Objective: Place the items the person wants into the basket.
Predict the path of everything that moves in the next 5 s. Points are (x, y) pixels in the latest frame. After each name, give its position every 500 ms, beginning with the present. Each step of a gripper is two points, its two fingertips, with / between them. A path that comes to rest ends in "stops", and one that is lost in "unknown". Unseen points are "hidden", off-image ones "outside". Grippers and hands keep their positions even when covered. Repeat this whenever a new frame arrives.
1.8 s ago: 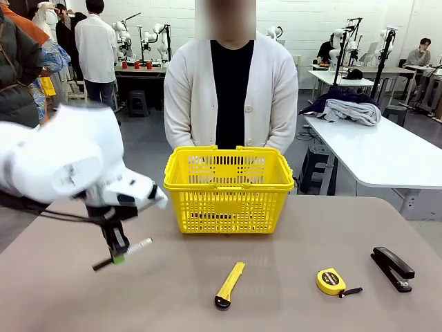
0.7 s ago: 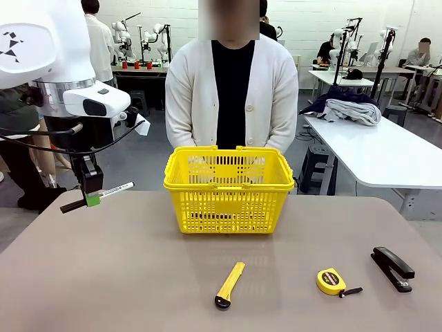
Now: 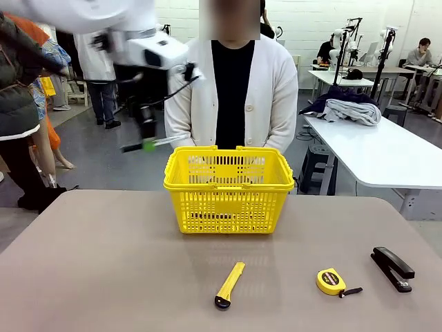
black and white marker pen: (155, 143) (225, 147) (227, 157) (228, 159) (227, 169) (225, 183) (227, 196) (229, 206) (234, 224) stops
robot's left gripper: (155, 145)/(154, 141) (218, 149)/(218, 146) (222, 160)/(222, 157) (222, 161)/(223, 158) (221, 174)/(222, 171) (221, 187)/(221, 185) (223, 199)/(224, 197) (223, 204)/(226, 194) (224, 201)/(226, 193) (224, 199)/(227, 187) (217, 183)/(221, 172)

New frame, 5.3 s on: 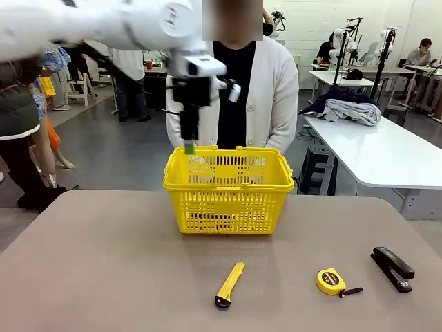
robot's left gripper: (191, 155)/(196, 142) (113, 183)/(119, 163) (82, 203)/(88, 181) (83, 202)/(89, 181) (83, 202)/(90, 181) (83, 202)/(90, 181) outside/(10, 146) outside outside outside outside

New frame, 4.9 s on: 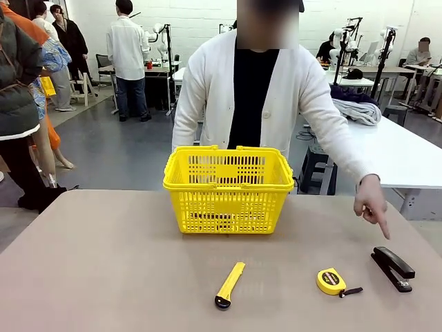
robot's right gripper: outside outside outside outside outside outside/(417, 209) (430, 239)/(399, 240) (428, 247)/(397, 249) (427, 247)/(397, 249) (411, 257)/(382, 259) (403, 264)/(373, 266)

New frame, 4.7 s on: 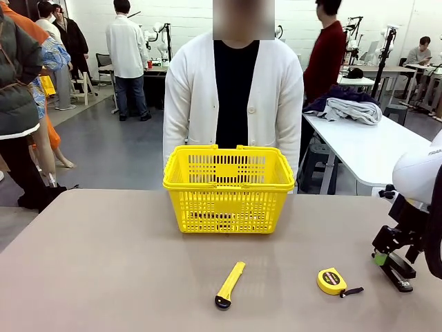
black stapler: (394, 269) (394, 269) (395, 266) (398, 258) (421, 208) (431, 183) (423, 169) (349, 128) (270, 118) (243, 143) (239, 162)
robot's right gripper: (407, 261)/(377, 263) (394, 270)/(380, 271) (391, 271)/(388, 271) (397, 262)/(390, 263) outside/(431, 211) outside/(433, 188) outside/(435, 184) (342, 107)/(339, 113) (258, 116)/(258, 122) (238, 143)/(238, 148) (236, 168)/(236, 172)

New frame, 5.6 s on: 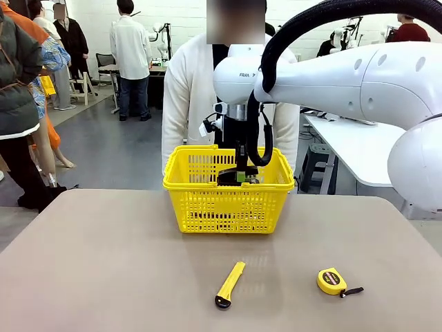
black stapler: (238, 178) (238, 188) (238, 199) (239, 209) (239, 219) stops
robot's right gripper: (236, 177)/(236, 181) (237, 180)/(237, 184) (236, 193)/(236, 197) (234, 190)/(236, 201) (234, 190)/(235, 200) (232, 187)/(235, 200) (246, 173)/(247, 186) (306, 175)/(302, 192) (356, 219)/(351, 240) stops

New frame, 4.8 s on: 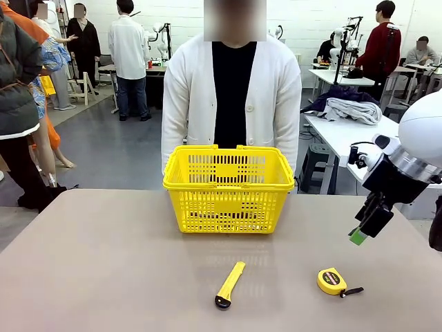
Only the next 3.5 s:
robot's right gripper: (358, 222)/(352, 242) (396, 200)/(393, 224) outside outside outside outside stops

